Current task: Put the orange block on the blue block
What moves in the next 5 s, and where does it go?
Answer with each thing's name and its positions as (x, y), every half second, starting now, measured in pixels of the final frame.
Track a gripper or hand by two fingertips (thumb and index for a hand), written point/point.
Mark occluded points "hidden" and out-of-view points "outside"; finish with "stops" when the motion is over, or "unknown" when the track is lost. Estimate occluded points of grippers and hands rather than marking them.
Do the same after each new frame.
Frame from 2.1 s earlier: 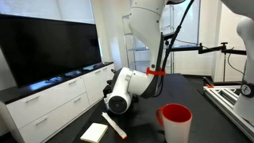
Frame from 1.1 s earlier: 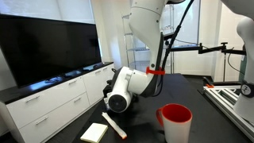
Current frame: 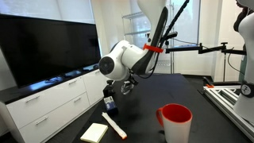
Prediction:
black robot gripper: (133, 85)/(137, 83) (135, 80)/(138, 78) (136, 83)/(139, 81) (137, 89)/(140, 86) (133, 91)/(136, 88) (129, 93)/(132, 87) (129, 96)/(132, 88) (124, 103)/(128, 93) (119, 107)/(123, 97) (117, 112)/(121, 101) (114, 121)/(118, 107)
human hand: outside (239, 1)/(235, 2) (242, 1)/(238, 4) (245, 2)/(241, 6) (245, 3)/(241, 7) (245, 4)/(241, 10) outside outside outside outside outside

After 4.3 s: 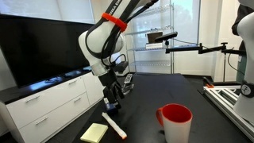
black robot gripper: (119, 108)/(123, 98) (116, 117)/(120, 104) (112, 125)/(116, 111) (108, 132)/(112, 117) (101, 136)/(106, 124) (93, 140)/(100, 131) (87, 141)/(96, 136) outside outside outside outside

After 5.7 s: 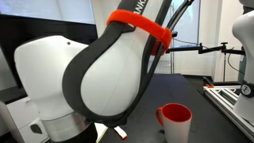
black robot gripper: outside outside outside outside outside (105, 141)/(113, 141) (108, 141)/(116, 141) (111, 141)/(120, 141) (113, 141)/(121, 141) stops

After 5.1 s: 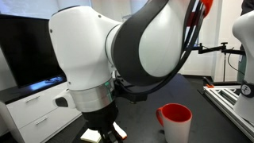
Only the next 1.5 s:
black robot gripper: (112, 141)/(122, 141) (115, 124)/(122, 121) (117, 105)/(122, 100) (119, 93)/(122, 85)

